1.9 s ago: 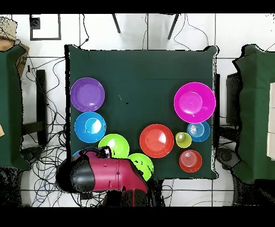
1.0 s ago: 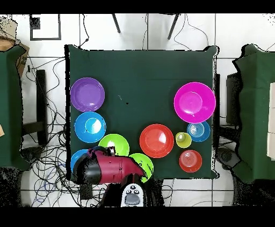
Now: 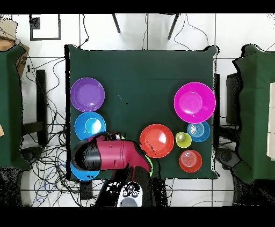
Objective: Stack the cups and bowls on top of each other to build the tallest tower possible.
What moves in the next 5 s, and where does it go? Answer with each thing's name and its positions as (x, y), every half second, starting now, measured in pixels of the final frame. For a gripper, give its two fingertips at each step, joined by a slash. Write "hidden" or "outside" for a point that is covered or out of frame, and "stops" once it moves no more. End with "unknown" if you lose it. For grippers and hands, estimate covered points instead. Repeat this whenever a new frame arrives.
gripper: (112, 134)/(121, 133) (117, 122)/(126, 121) (121, 110)/(131, 109) (127, 101)/(136, 101) (130, 96)/(139, 94) (130, 91)/(139, 89) (130, 90)/(139, 88) (133, 94)/(142, 93) (139, 95)/(149, 96) (146, 100)/(155, 103) (151, 108)/(160, 111)

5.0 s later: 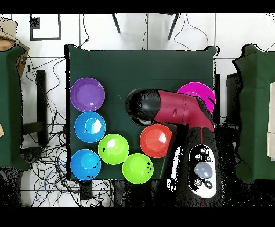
gripper: (150, 107)/(159, 111) (153, 111)/(162, 114) (157, 111)/(165, 115) (159, 115)/(167, 118) (164, 117)/(173, 120) (171, 114)/(179, 117) (180, 116)/(189, 121) (178, 124)/(186, 129) (165, 122)/(173, 127) (157, 121)/(165, 125) (155, 118)/(163, 122)

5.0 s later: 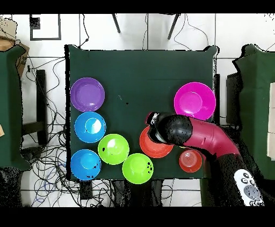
gripper: (155, 118)/(163, 122) (159, 120)/(168, 123) (162, 121)/(171, 124) (164, 122)/(172, 125) (171, 124)/(180, 127) (175, 127)/(183, 130) (176, 122)/(185, 125) (178, 118)/(186, 121) (176, 118)/(184, 123) (173, 120)/(180, 125) (174, 124)/(181, 129)

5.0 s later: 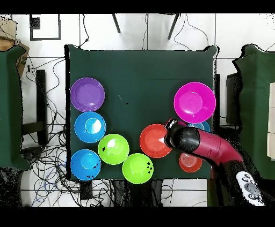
gripper: (174, 123)/(181, 128) (177, 126)/(184, 131) (181, 130)/(187, 135) (180, 131)/(187, 137) (180, 131)/(186, 137) (181, 129)/(188, 135) (183, 130)/(189, 136) (182, 130)/(188, 136) (180, 131)/(186, 137) stops

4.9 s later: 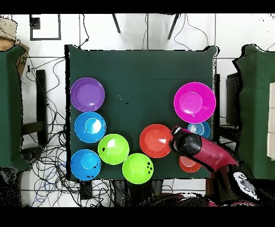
gripper: (179, 131)/(185, 137) (180, 129)/(186, 135) (177, 131)/(183, 137) (175, 133)/(181, 138) (175, 133)/(181, 138) (175, 133)/(181, 138) (175, 133)/(181, 138) (175, 133)/(181, 138) (178, 135)/(178, 135) stops

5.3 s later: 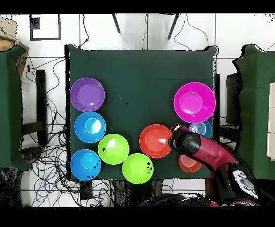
gripper: (182, 130)/(182, 130) (184, 123)/(184, 123) (180, 122)/(180, 122) (171, 127)/(171, 127) (164, 123)/(164, 123) (155, 116)/(155, 116) (144, 111)/(144, 111) (136, 110)/(136, 110) (129, 106)/(129, 106) (123, 98)/(123, 98) (123, 93)/(123, 93)

